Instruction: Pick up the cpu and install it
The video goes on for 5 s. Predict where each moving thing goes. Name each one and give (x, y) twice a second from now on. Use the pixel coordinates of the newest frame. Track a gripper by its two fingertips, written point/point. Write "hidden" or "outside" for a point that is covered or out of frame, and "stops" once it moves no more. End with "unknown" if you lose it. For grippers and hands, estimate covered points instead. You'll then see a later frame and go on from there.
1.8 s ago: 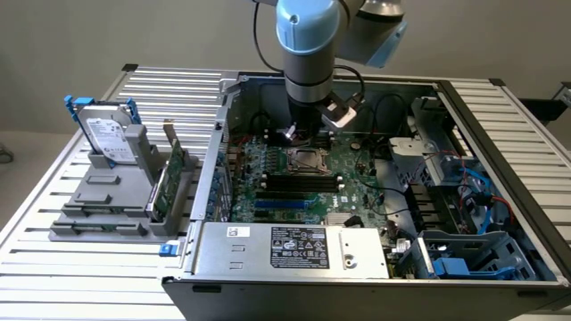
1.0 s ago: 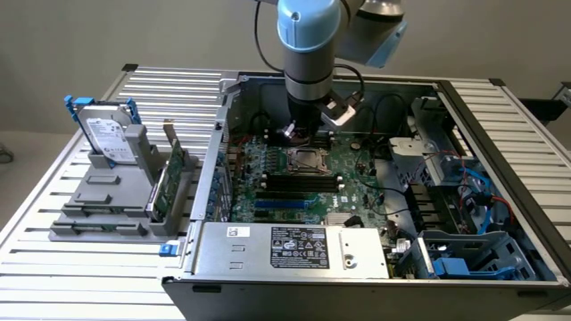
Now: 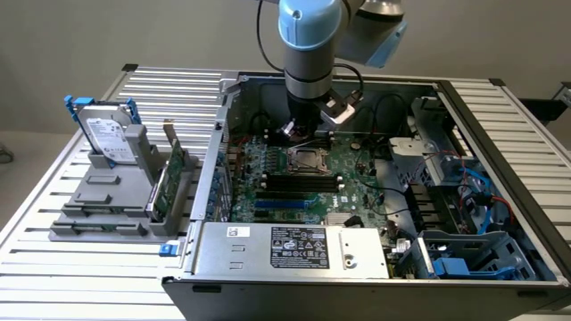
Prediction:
gripper: (308, 139)/(308, 139) (305, 139)/(305, 138) (303, 136)/(303, 136) (300, 132)/(300, 132) (298, 131)/(298, 131) (299, 132)/(299, 131) (299, 133)/(300, 133) (300, 136)/(300, 136) stops

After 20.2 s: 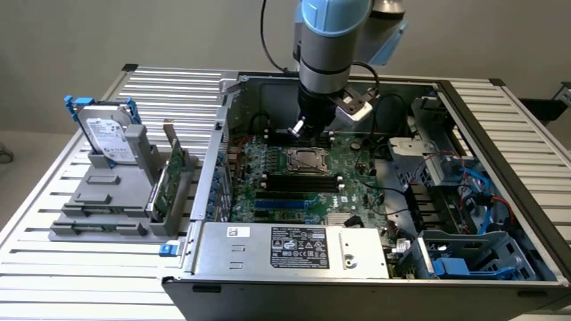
gripper: (313, 142)/(313, 142) (312, 143)/(312, 143) (310, 145)/(310, 144) (309, 147)/(309, 147) (309, 150)/(309, 150) (306, 153)/(306, 153) (300, 155)/(300, 155) (295, 157)/(295, 156) (294, 160)/(294, 160) stops

